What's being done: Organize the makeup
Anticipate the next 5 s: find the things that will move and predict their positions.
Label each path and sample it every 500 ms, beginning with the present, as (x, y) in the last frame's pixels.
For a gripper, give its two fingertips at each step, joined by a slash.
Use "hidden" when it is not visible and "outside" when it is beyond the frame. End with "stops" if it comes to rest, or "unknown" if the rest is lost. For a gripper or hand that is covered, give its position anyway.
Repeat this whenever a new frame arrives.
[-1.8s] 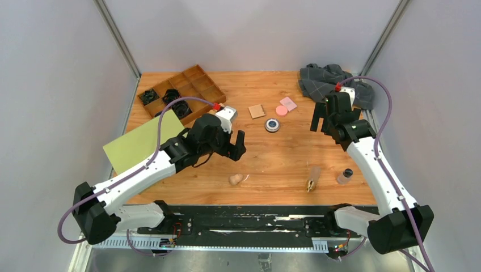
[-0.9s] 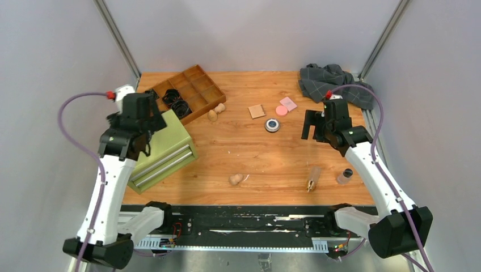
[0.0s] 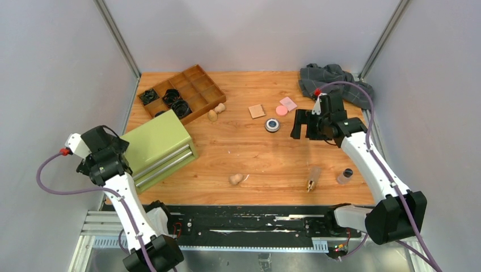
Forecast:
green drawer box: (159, 150) (172, 141) (179, 137) (180, 137) (180, 137) (180, 137) (180, 137) (179, 138) (175, 140) stops
robot's left gripper: (106, 171)/(117, 147) (134, 154)/(146, 136) (145, 151)/(159, 134) (157, 108)/(178, 99) (159, 88)/(181, 81) (145, 99)/(166, 90) (150, 109)/(171, 101) (157, 117)/(176, 108) (150, 129)/(170, 119) (148, 136)/(169, 124) (146, 139)/(168, 129)
robot's right gripper: (292, 135)/(314, 136) (291, 136)/(312, 137) (270, 138)/(289, 140) (240, 132)/(246, 132) (225, 128)/(230, 130) (210, 118)/(216, 121) (231, 123)/(237, 127) (213, 136)/(219, 138) (201, 133)/(207, 135) (202, 135)/(207, 136) (200, 134)/(203, 136)

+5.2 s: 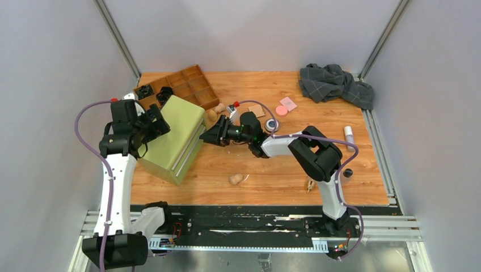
green drawer box: (172, 140) (172, 140) (174, 141) (174, 141) (174, 141) (174, 141) (175, 141) (176, 141) (181, 141) stops
robot's left gripper: (146, 137)/(168, 126) (137, 136)/(160, 126) (147, 139)/(168, 128) (146, 132)/(169, 124) (149, 133)/(173, 126) (147, 136)/(171, 130) (148, 138)/(172, 132) (147, 138)/(172, 133) (147, 138)/(172, 133) (146, 130)/(171, 125) (171, 108)/(197, 111)
robot's right gripper: (200, 137)/(203, 141) (197, 139)/(201, 143) (197, 139)/(200, 142) (198, 140)/(201, 144) (196, 138)/(199, 142) (194, 138)/(196, 142) (194, 138)/(194, 139) (201, 141)/(201, 141) (213, 144)/(214, 145) (221, 141)/(227, 145) (275, 126)/(286, 128)

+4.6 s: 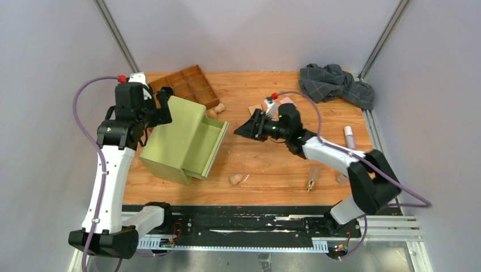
green drawer box: (183, 141) (183, 141) (183, 141) (171, 141) (165, 141) stops
robot's left gripper: (142, 118)/(168, 113) (188, 108)/(213, 116) (186, 110)/(206, 120) (166, 115)/(188, 119) (165, 105)/(190, 108) (215, 101)/(236, 111) (214, 108)/(227, 114) (207, 109)/(218, 114) (212, 116)/(214, 117) (215, 112)/(215, 112) (177, 128)/(190, 131)
robot's right gripper: (235, 132)/(242, 135) (281, 130)/(293, 133) (283, 137)/(295, 139) (283, 138)/(294, 141) (281, 138)/(293, 141) (281, 137)/(293, 140) (285, 137)/(296, 140) (285, 138)/(296, 140) (285, 139)/(296, 142) (282, 141)/(293, 143) (281, 141)/(291, 143)

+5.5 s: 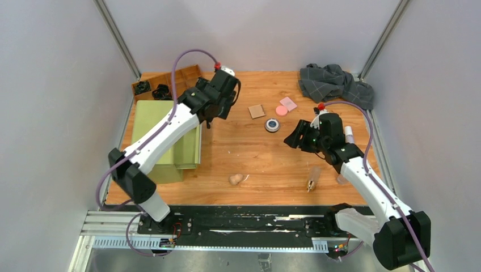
beige teardrop makeup sponge: (236, 180) (236, 180) (236, 180) (236, 180) (236, 180) (236, 180) (236, 180) (236, 180) hidden hidden (183, 153)
robot's left gripper: (196, 101)/(218, 109) (220, 101)/(236, 111) (218, 105)/(230, 111) (220, 107)/(223, 109) (222, 109)/(222, 109) (190, 124)/(190, 124) (179, 117)/(202, 122) (227, 157)/(243, 168) (236, 177)/(239, 179) (214, 133)/(218, 134) (169, 139)/(190, 139)
robot's right gripper: (285, 140)/(296, 143) (288, 143)/(299, 145) (288, 144)/(298, 147) (287, 145)/(298, 147) (286, 145)/(297, 147) (285, 145)/(295, 146) (285, 142)/(295, 144) (303, 141)/(316, 143) (304, 142)/(317, 144) (301, 143)/(313, 145) (299, 142)/(311, 145)

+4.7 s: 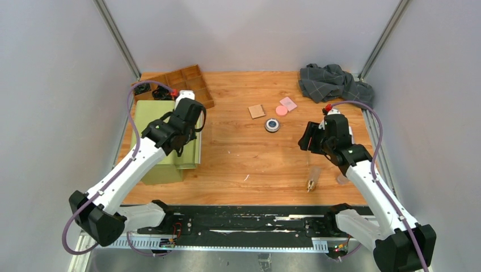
round dark powder jar: (272, 125) (272, 125) (272, 125) (272, 125) (272, 125) (272, 125) (254, 146) hidden hidden (243, 159) hidden
robot's left gripper: (183, 130)/(188, 130) (169, 136)/(191, 135) (212, 138)/(235, 147) (234, 145)/(255, 156) (220, 132)/(244, 136) (197, 135)/(222, 136) (193, 138)/(218, 138) (204, 141)/(228, 146) (238, 155)/(258, 165) (236, 155)/(255, 161) (238, 155)/(252, 159)
robot's right gripper: (301, 142)/(313, 144) (299, 143)/(311, 145) (308, 151)/(320, 154) (309, 154)/(323, 157) (275, 129)/(293, 128) (265, 126)/(281, 124) (252, 143)/(265, 139) (256, 143)/(274, 139) (304, 142)/(324, 144) (304, 146)/(324, 148) (303, 147)/(323, 149)

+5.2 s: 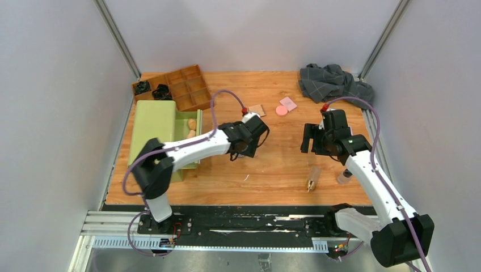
robot's left gripper: (233, 146)/(248, 150) (179, 128)/(197, 127) (169, 134)/(194, 134) (204, 123)/(229, 128) (247, 107)/(268, 110) (250, 110)/(269, 108) (248, 115)/(266, 112) (247, 116)/(260, 115) (229, 109)/(246, 113) (183, 125)/(200, 125) (175, 125)/(198, 123)
robot's right gripper: (303, 147)/(323, 150) (299, 145)/(318, 147) (298, 145)/(316, 147) (296, 144)/(313, 147) (297, 144)/(315, 147) (298, 149)/(316, 152) (298, 150)/(317, 153) (298, 152)/(316, 155) (292, 150)/(309, 152) stops

